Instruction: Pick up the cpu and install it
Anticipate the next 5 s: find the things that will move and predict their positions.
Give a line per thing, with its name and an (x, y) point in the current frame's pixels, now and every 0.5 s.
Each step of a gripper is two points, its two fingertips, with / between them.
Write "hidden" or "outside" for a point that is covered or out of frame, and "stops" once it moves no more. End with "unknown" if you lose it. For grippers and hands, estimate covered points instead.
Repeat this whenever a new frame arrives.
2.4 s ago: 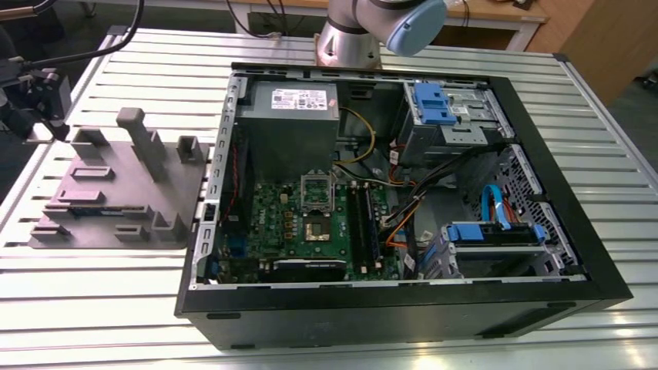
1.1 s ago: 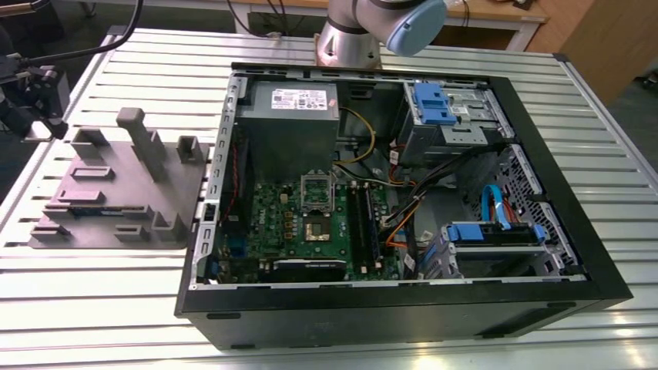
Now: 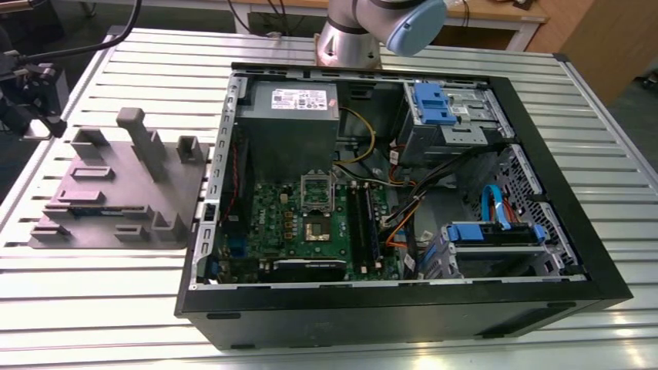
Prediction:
silver square CPU: (37, 129) (36, 128) (34, 126) (32, 124) (30, 121) (28, 119) (25, 117) (23, 115) (22, 113) stops
gripper: (66, 143)/(35, 143) (65, 141)/(34, 141) (63, 139)/(33, 139) (61, 137)/(30, 137) (59, 135)/(28, 135) (58, 133)/(26, 133) (56, 130)/(24, 130) (54, 128)/(22, 128) (52, 126)/(20, 126) stops

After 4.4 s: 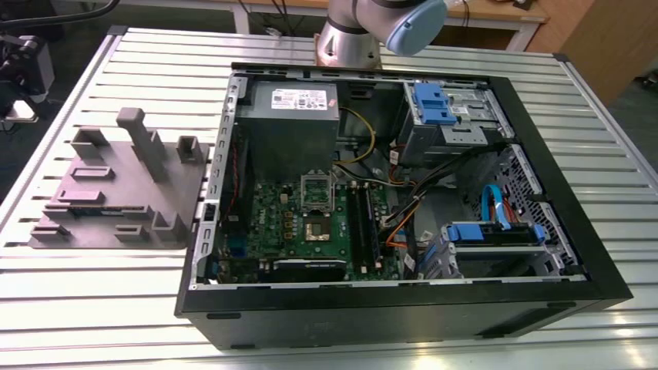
silver square CPU: (21, 112) (19, 111) (18, 109) (18, 108) (16, 107) (15, 105) (13, 103) (11, 101) (8, 97) (6, 94) (4, 90)
gripper: (51, 125)/(19, 125) (50, 124)/(18, 124) (50, 123)/(17, 123) (49, 122)/(16, 122) (48, 121)/(15, 121) (47, 120)/(14, 120) (46, 118)/(13, 118) (43, 115)/(10, 115) (39, 111)/(6, 111) (38, 109)/(4, 109) (36, 106)/(1, 106)

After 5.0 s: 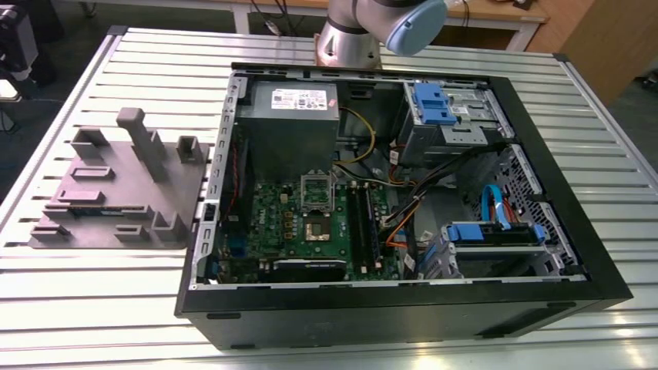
silver square CPU: (4, 90) (2, 86) (0, 82) (0, 81) (1, 80) (2, 79) (3, 79) (3, 79) (2, 76) stops
gripper: (36, 106)/(1, 106) (32, 102)/outside (28, 97)/outside (27, 95)/outside (28, 95)/outside (34, 95)/outside (35, 95)/outside (35, 95)/outside (35, 94)/outside (29, 87)/outside (27, 82)/outside

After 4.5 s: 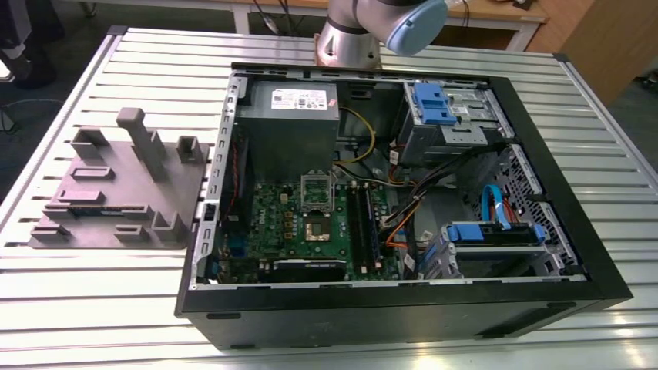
silver square CPU: (0, 72) (1, 72) (3, 71) (4, 71) (5, 71) (6, 71) (10, 72) (13, 72) stops
gripper: (29, 87)/outside (27, 82)/outside (37, 83)/outside (37, 86)/outside (36, 88)/outside (36, 88)/outside (40, 88)/(3, 88) (46, 88)/(8, 88) (46, 89)/(9, 88) (43, 93)/(6, 93) (44, 94)/(6, 93)

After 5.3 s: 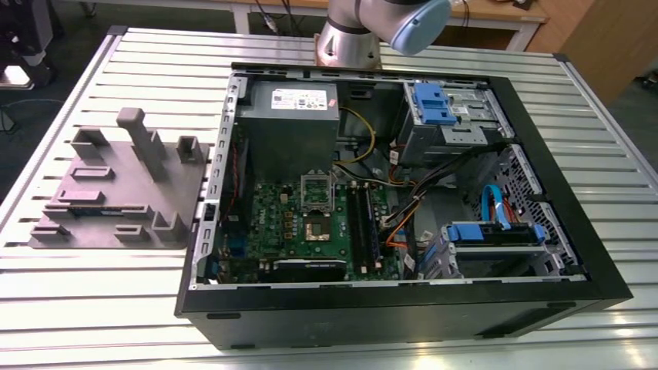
silver square CPU: (15, 77) (20, 77) (24, 78) (29, 78) (33, 78) (37, 78) (42, 78) (46, 78) (50, 78) stops
gripper: (47, 94)/(10, 93) (53, 94)/(15, 93) (56, 94)/(18, 93) (59, 94)/(22, 93) (65, 94)/(27, 93) (68, 94)/(31, 93) (72, 94)/(34, 94) (76, 94)/(38, 94) (79, 94)/(42, 94) stops

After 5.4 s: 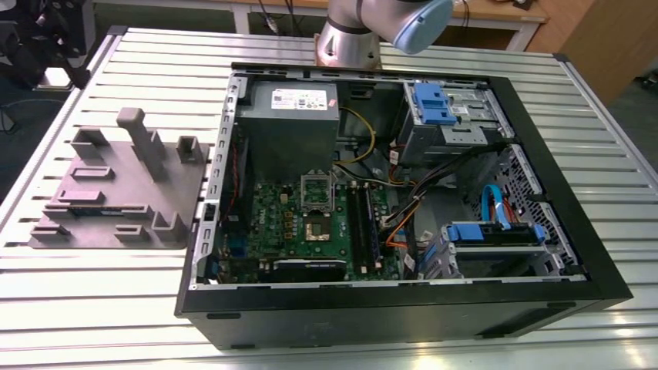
silver square CPU: (57, 78) (58, 78) (60, 78) (61, 78) (63, 78) (64, 78) (65, 78) (67, 79) stops
gripper: (85, 94)/(48, 94) (87, 94)/(50, 94) (88, 94)/(51, 94) (89, 94)/(52, 94) (90, 94)/(53, 94) (92, 94)/(55, 94) (93, 94)/(56, 94) (94, 94)/(57, 94) (97, 94)/(60, 94) stops

